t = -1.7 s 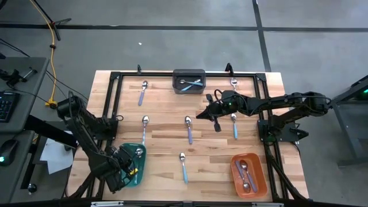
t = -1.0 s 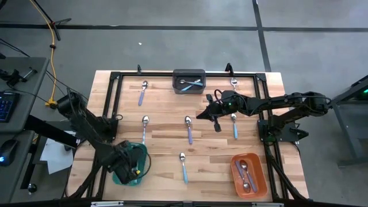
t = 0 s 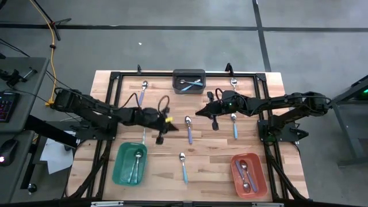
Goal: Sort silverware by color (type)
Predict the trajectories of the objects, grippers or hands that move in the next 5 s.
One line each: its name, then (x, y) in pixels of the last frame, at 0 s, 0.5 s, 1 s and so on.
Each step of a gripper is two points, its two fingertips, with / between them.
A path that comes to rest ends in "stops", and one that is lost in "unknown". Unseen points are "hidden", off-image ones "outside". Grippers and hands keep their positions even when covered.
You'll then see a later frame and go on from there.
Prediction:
blue-handled spoon: (235, 126) (235, 126) (235, 126) (235, 126) (235, 126) (235, 126) (235, 126) (231, 116) (225, 103) (218, 92) (201, 86)
robot's left gripper: (179, 131)/(179, 131) (175, 105)/(175, 105) (172, 99)/(172, 99) (172, 100)/(172, 100) (170, 101)/(170, 101) (170, 102)/(170, 102) (169, 103)/(169, 103) (166, 105)/(166, 105) stops
robot's right gripper: (196, 114)/(196, 114) (199, 102)/(199, 102) (215, 88)/(215, 88) (227, 86)/(231, 84) (232, 107)/(236, 106) (232, 124)/(236, 122) (232, 125)/(237, 124) (234, 124)/(236, 124) (228, 112)/(228, 112) (211, 89)/(211, 89) (189, 76)/(189, 76)

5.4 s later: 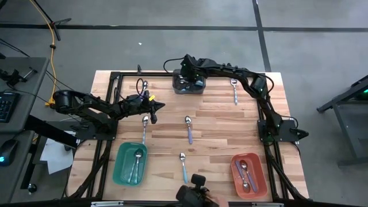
robot's right gripper: (189, 79)/(189, 79) (191, 78)/(191, 78) (190, 80)/(190, 80) (190, 82)/(191, 79) (185, 77)/(185, 76) (170, 80)/(170, 80) (173, 93)/(173, 93) (190, 98)/(190, 98) (202, 97)/(202, 97) stops

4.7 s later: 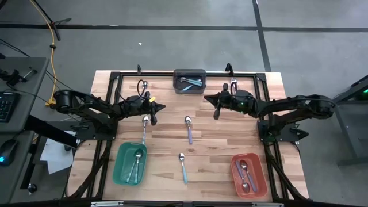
robot's right gripper: (204, 97)/(204, 97) (204, 98)/(204, 98) (202, 109)/(202, 109) (202, 117)/(202, 117) (199, 116)/(199, 116) (197, 119)/(197, 119) (191, 127)/(194, 124) (187, 125)/(191, 122) stops

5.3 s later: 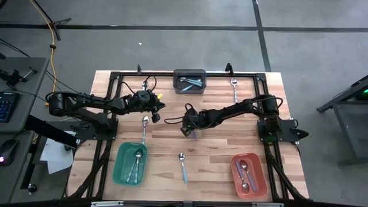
purple-handled spoon: (190, 126) (191, 131) (191, 131) (192, 130) (192, 128) (190, 130) (186, 140) (182, 149) stops
robot's right gripper: (188, 123)/(190, 122) (190, 122)/(190, 122) (198, 126)/(198, 126) (189, 126)/(192, 123) (188, 125)/(191, 122) (188, 125)/(188, 124) (188, 129)/(188, 129) (196, 136)/(196, 136) (182, 150)/(183, 146) stops

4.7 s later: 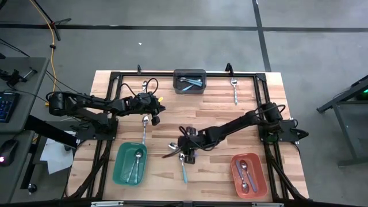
purple-handled spoon: (182, 150) (184, 148) (186, 144) (198, 145) (214, 153) (225, 162) (235, 171) (238, 173) stops
robot's left gripper: (165, 108)/(166, 109) (165, 108)/(165, 110) (165, 110)/(165, 111) (165, 110)/(165, 111) (164, 110)/(165, 111) (164, 110)/(165, 112) (165, 111)/(165, 112) (165, 111)/(166, 112) (166, 112)/(166, 113) (158, 119)/(158, 120) (146, 124)/(148, 126)
robot's right gripper: (181, 150)/(181, 145) (183, 149)/(184, 145) (188, 145)/(189, 144) (198, 144)/(198, 143) (219, 157)/(219, 157) (250, 173)/(250, 173) (245, 172)/(247, 171) (237, 161)/(239, 158) (206, 139)/(206, 139) (197, 106)/(197, 106) (200, 103)/(200, 103)

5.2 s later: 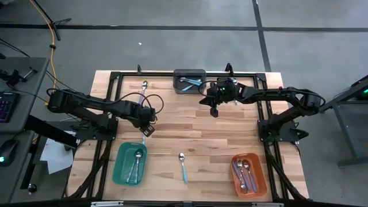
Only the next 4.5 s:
mint-handled spoon: (144, 129) (145, 129) (145, 125) (145, 122) (142, 128) (139, 145) (135, 161) (135, 165) stops
robot's left gripper: (143, 125)/(146, 127) (142, 122)/(146, 125) (147, 119)/(147, 120) (150, 118)/(151, 118) (145, 125)/(145, 125) (136, 149)/(136, 149) (135, 155)/(136, 155) (135, 156)/(135, 156) (132, 157)/(134, 160) (150, 151)/(150, 153)

